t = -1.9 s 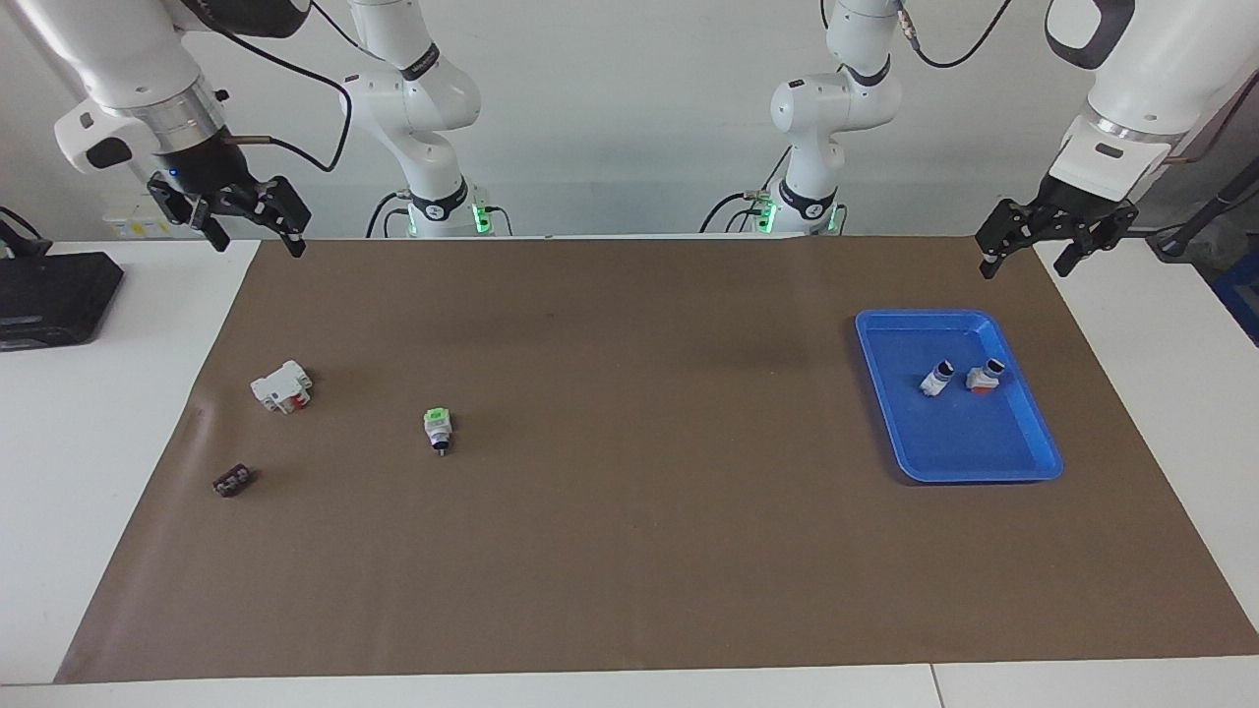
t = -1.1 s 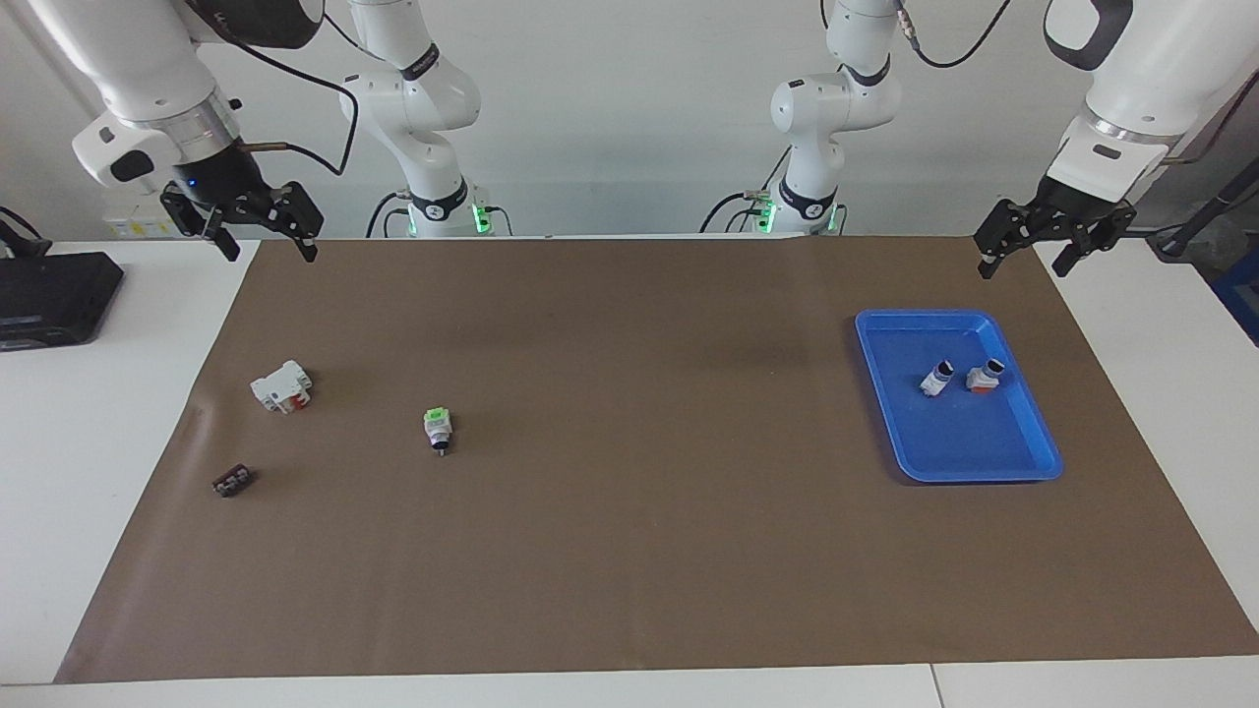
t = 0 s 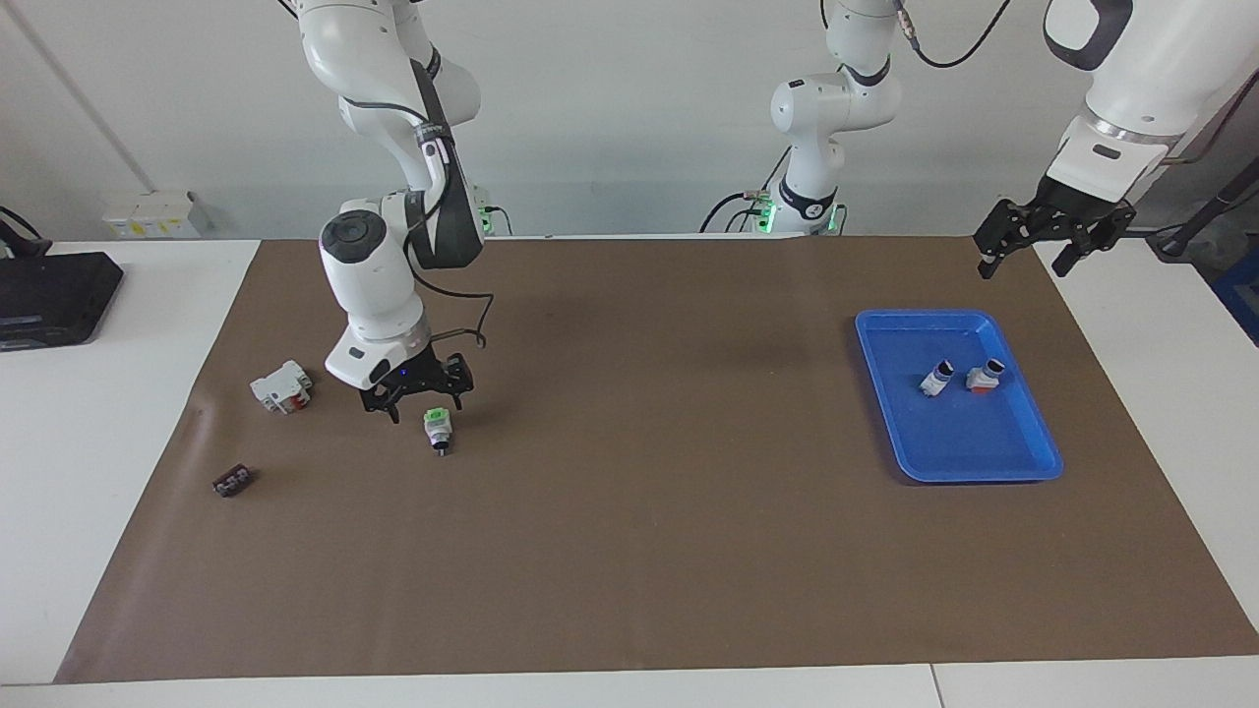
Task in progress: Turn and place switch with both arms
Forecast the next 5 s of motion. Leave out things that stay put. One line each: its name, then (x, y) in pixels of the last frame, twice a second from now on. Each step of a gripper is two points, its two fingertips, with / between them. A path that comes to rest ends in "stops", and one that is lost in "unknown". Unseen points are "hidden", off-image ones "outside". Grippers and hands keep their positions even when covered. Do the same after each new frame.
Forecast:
white switch with green end and black knob: (439, 429) (439, 429) (435, 436) (448, 437) (479, 415) (594, 325) (678, 287) (689, 285) (695, 281) stops
robot's left gripper: (989, 274)/(1058, 271) (988, 274)/(1058, 271) (988, 273)/(1058, 271) (988, 273)/(1058, 271) (988, 273)/(1058, 271) (978, 276)/(1047, 274) (906, 280)/(963, 281) (843, 270)/(879, 272) (788, 274)/(804, 269) (776, 276)/(784, 265) (740, 285)/(749, 270)
robot's right gripper: (403, 425)/(458, 410) (406, 429)/(454, 413) (422, 432)/(445, 424) (429, 439)/(450, 425) (468, 426)/(481, 406) (582, 352)/(588, 330) (675, 311)/(678, 292) (675, 315)/(679, 296) (682, 311)/(687, 292) stops

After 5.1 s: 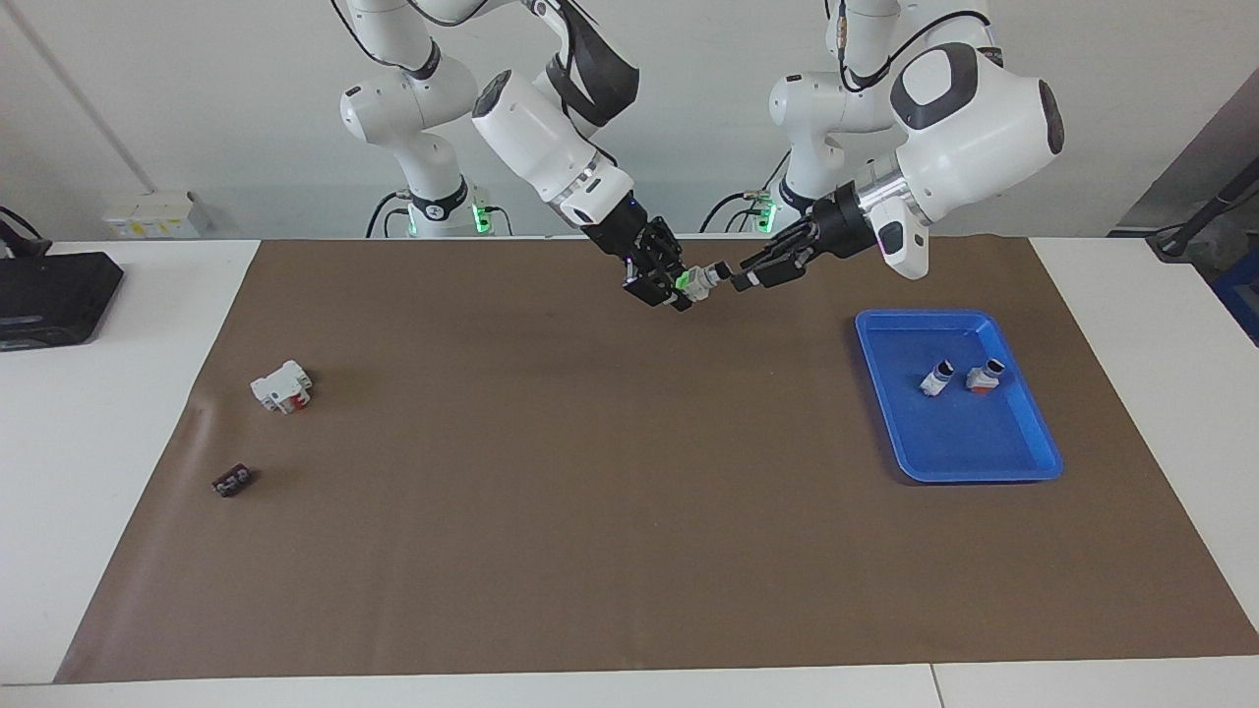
robot's left gripper: (737, 285)/(746, 271) (736, 287)/(743, 273) (726, 288)/(733, 276) (720, 285)/(726, 276) (718, 280)/(720, 277) (718, 281)/(720, 278) (717, 281)/(720, 279) (716, 280)/(720, 281) (716, 277)/(721, 280) stops

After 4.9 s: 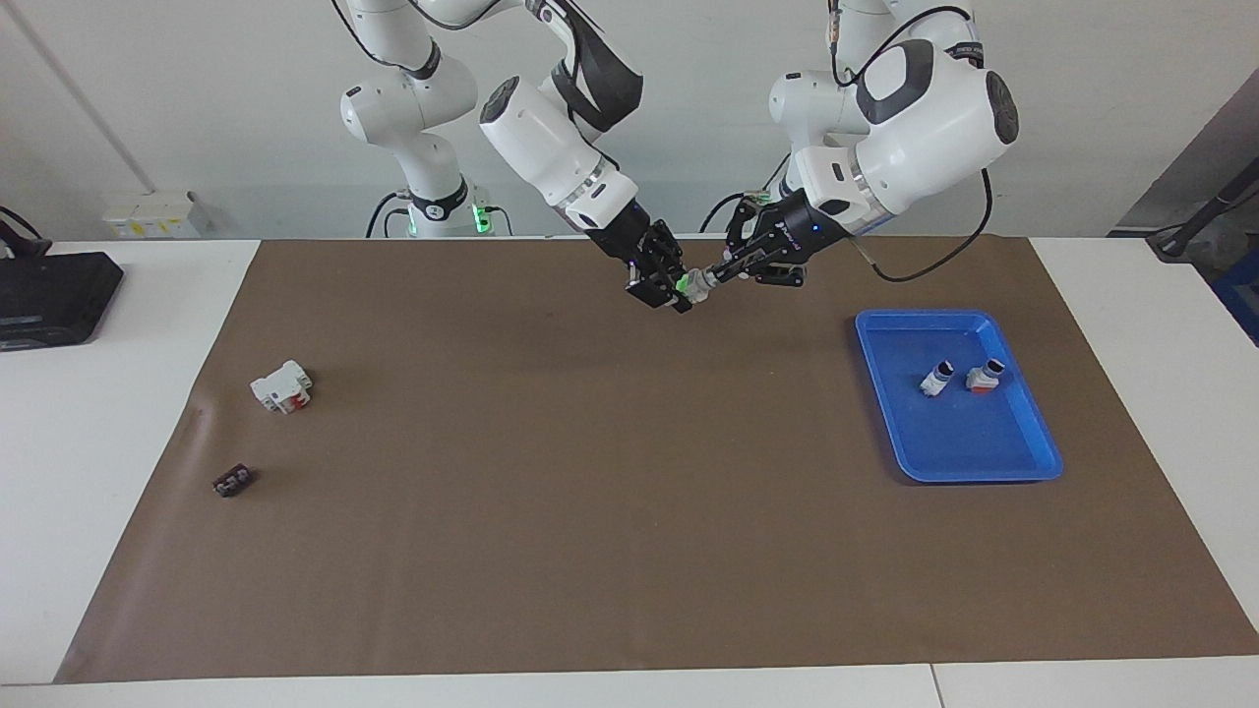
white switch with green end and black knob: (700, 283) (712, 275) (712, 275) (714, 276) (725, 282) (751, 294) (852, 330) (928, 360) (983, 396) stops
robot's left gripper: (717, 272)/(721, 277) (730, 264)/(734, 269) (731, 263)/(735, 269) (732, 263)/(736, 269) (740, 267)/(744, 272) (787, 286)/(792, 290) (889, 322)/(894, 325) (961, 353)/(967, 354) (996, 381)/(1002, 382) (979, 394)/(985, 395) (1001, 393)/(1006, 393)
robot's right gripper: (687, 311)/(692, 293) (699, 303)/(702, 285) (699, 302)/(703, 285) (695, 307)/(700, 284) (665, 327)/(680, 286) (584, 371)/(616, 328) (410, 427)/(466, 388) (306, 429)/(374, 394) (284, 381)/(360, 365) (231, 296)/(307, 297) (215, 242)/(289, 245)

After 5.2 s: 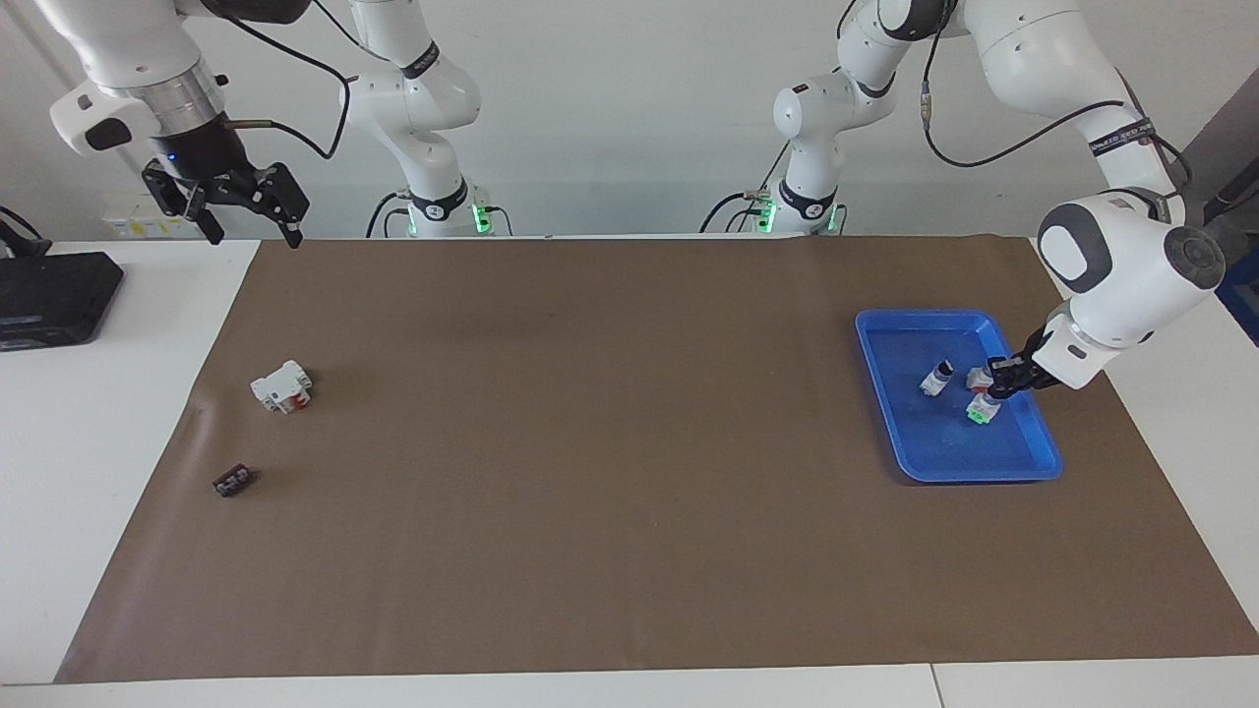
robot's left gripper: (999, 396)/(1005, 396) (995, 398)/(1001, 398) (999, 395)/(1018, 396) (996, 395)/(1018, 396) (982, 374)/(1007, 376) (971, 302)/(1009, 304) (960, 219)/(1031, 219) (916, 224)/(987, 225) (924, 225)/(995, 224) (929, 225)/(997, 222) (926, 245)/(992, 239)

